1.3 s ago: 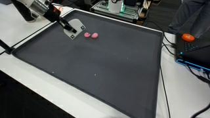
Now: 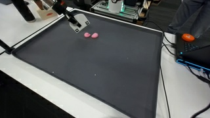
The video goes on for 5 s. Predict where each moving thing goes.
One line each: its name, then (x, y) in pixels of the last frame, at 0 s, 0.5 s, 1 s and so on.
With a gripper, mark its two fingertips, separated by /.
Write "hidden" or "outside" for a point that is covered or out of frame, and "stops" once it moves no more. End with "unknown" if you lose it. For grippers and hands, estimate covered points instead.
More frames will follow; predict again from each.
white dough scraper: (80, 23) (84, 24) (88, 24) (93, 25) (95, 25) (98, 26) (98, 25) (91, 19) (90, 16) (88, 20) (86, 26)
gripper: (80, 26)/(80, 26) (81, 25)/(81, 25) (86, 27)/(86, 27) (93, 27)/(93, 27) (98, 26)/(99, 26) (101, 26)/(101, 26) (98, 24)/(99, 24) (91, 16)/(91, 17) (90, 15)/(91, 15) (88, 19)/(89, 19) (85, 27)/(86, 27)

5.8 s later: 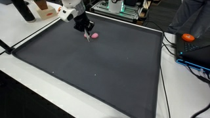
white dough scraper: (87, 33) (88, 31) (87, 28) (87, 30) (86, 33) (85, 33) (85, 32) (85, 35) stops
gripper: (88, 35)/(88, 35) (89, 33)/(89, 33) (88, 30)/(88, 30) (87, 31)/(88, 31) (86, 34)/(86, 34) (86, 33)/(86, 33) (86, 33)/(86, 33) (86, 36)/(86, 36) (86, 39)/(86, 39) (86, 38)/(86, 38) (85, 37)/(86, 37)

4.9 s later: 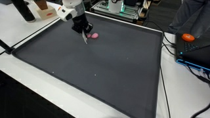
white dough scraper: (85, 35) (85, 35) (85, 35) (85, 38) (85, 40) (84, 41) (86, 35) (92, 29) (100, 28) (105, 31) (105, 36)
gripper: (86, 37)/(86, 37) (85, 36)/(86, 36) (86, 37)/(86, 37) (86, 39)/(86, 39) (85, 42)/(86, 42) (84, 43)/(85, 43) (84, 38)/(84, 38) (92, 31)/(92, 31) (101, 28)/(101, 28) (103, 30)/(104, 31) (103, 36)/(104, 36)

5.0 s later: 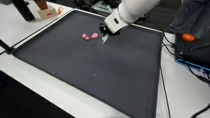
white dough scraper: (105, 36) (104, 39) (100, 40) (95, 39) (87, 38) (80, 36) (74, 33) (71, 32) (69, 30) (69, 28) (71, 28)
gripper: (103, 36)/(104, 36) (102, 39)/(102, 39) (99, 40)/(99, 40) (95, 40)/(95, 40) (87, 39)/(88, 39) (81, 38)/(81, 39) (74, 36)/(75, 36) (72, 35)/(72, 35) (70, 34)/(71, 34) (70, 31)/(70, 31) (73, 32)/(73, 32)

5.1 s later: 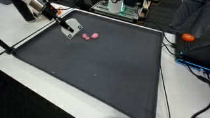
white dough scraper: (72, 28) (73, 28) (76, 27) (79, 24) (81, 21) (83, 17) (84, 13) (84, 14) (83, 22) (83, 28) (82, 32)
gripper: (73, 31)/(73, 32) (75, 31)/(75, 32) (76, 30)/(76, 30) (79, 26)/(79, 26) (82, 24)/(83, 24) (84, 19)/(84, 19) (85, 16)/(85, 16) (86, 16)/(86, 16) (85, 24)/(85, 24) (82, 31)/(82, 31) (83, 34)/(83, 34)

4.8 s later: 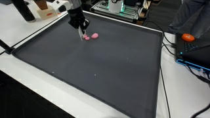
white dough scraper: (82, 31) (81, 34) (82, 33) (82, 31) (83, 30) (84, 33) (85, 35) (85, 37) (81, 36) (76, 33) (77, 30)
pink dough lump: (86, 37) (85, 37) (86, 37) (86, 36) (86, 36) (86, 37) (87, 38) (87, 39) (84, 37) (80, 36) (79, 35)
gripper: (83, 33)/(83, 33) (82, 36)/(83, 36) (83, 35)/(83, 35) (83, 33)/(84, 33) (83, 32)/(84, 32) (85, 33)/(85, 33) (86, 36)/(86, 36) (85, 39)/(86, 39) (81, 37)/(82, 37) (76, 35)/(77, 35) (76, 33)/(77, 33)

